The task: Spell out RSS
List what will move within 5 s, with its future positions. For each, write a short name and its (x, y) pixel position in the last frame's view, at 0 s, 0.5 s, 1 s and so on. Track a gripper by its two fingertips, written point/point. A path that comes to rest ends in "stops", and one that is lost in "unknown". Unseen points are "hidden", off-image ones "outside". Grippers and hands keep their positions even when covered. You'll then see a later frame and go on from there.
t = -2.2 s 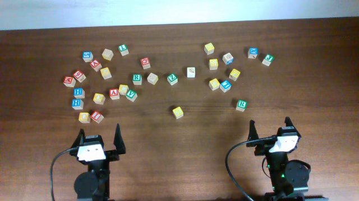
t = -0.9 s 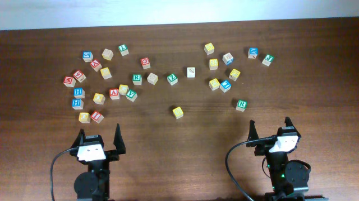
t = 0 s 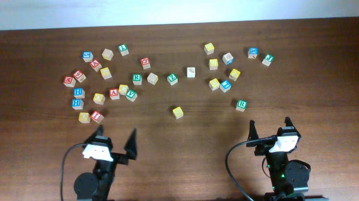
robot's left gripper: (104, 126)/(133, 130) (124, 127)/(152, 151) (97, 118)/(137, 146) (106, 81)/(138, 95) (123, 91)/(150, 90) (128, 89)/(157, 89) (116, 74)/(145, 73) (105, 68)/(133, 64) (113, 74)/(136, 71) (123, 73)/(142, 71) (129, 76)/(141, 75)

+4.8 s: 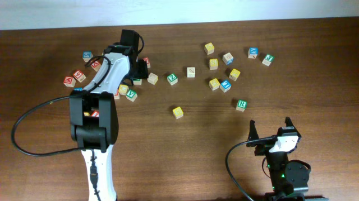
green letter R block: (137, 79) (137, 79) (138, 79) (140, 85) (144, 94) (147, 103) (150, 113) (153, 122) (155, 130) stops
robot's left gripper: (126, 77)/(143, 75) (132, 78)/(141, 77) (135, 78)/(141, 78) (135, 80)/(140, 79) (134, 73)/(139, 72) (147, 103)/(152, 102) (151, 127)/(157, 126) (151, 130)/(159, 129) (152, 132)/(159, 131) (152, 132)/(159, 131) (147, 129)/(163, 128)

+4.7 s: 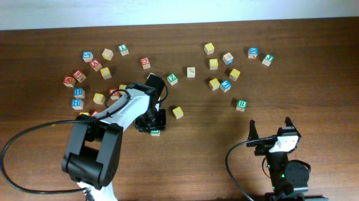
robot's left gripper: (150, 131)/(162, 130) (151, 110)/(168, 109) (165, 105)/(181, 101) (169, 111)/(183, 105) (170, 113)/(183, 108) (170, 113)/(179, 109) (173, 114)/(182, 111) (170, 113)/(181, 110) (172, 115)/(179, 113) (172, 115)/(178, 113) (170, 123)/(177, 122)

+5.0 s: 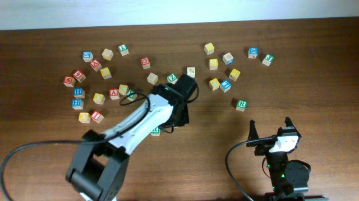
yellow letter S block: hidden hidden hidden hidden hidden hidden hidden hidden (172, 140) (164, 160) (160, 176)
robot's left gripper: (171, 122)/(178, 121) (170, 130)/(177, 130) (171, 131)/(186, 132) (170, 136)/(183, 136) (171, 131)/(182, 131) (171, 132)/(180, 132) (172, 130)/(181, 130) (174, 130)/(180, 130) (170, 143)/(175, 143) (161, 162)/(167, 162) (157, 180)/(163, 180)

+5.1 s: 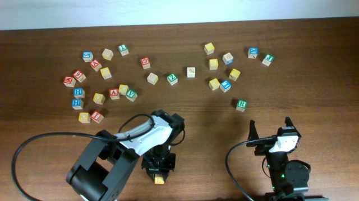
yellow letter S block: (159, 179) (159, 179) (156, 184) (154, 191) (158, 184) hidden hidden hidden hidden hidden hidden
robot's left gripper: (156, 181)/(162, 182) (160, 178)/(166, 178) (151, 188)/(157, 189) (152, 194)/(158, 195) (156, 188)/(164, 189) (161, 171)/(167, 172) (186, 113)/(192, 113) (183, 100)/(190, 101) (184, 97)/(193, 97) (183, 96)/(192, 96) (185, 96)/(190, 96)

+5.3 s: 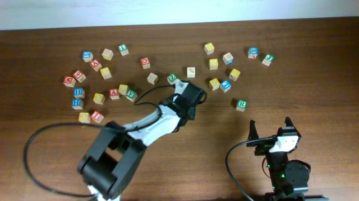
yellow letter S block: hidden hidden (159, 169) (155, 180) (157, 178) (159, 176) (162, 174) (165, 172) hidden (172, 134) (172, 132)
robot's left gripper: (179, 106)/(184, 107) (171, 146)/(175, 147) (157, 170)/(161, 171) (152, 182)/(158, 183) (151, 180)/(162, 182) (157, 177)/(164, 178) (157, 178)/(166, 179) (160, 177)/(165, 178) (177, 138)/(183, 138) (169, 131)/(173, 131) (168, 133)/(174, 133)

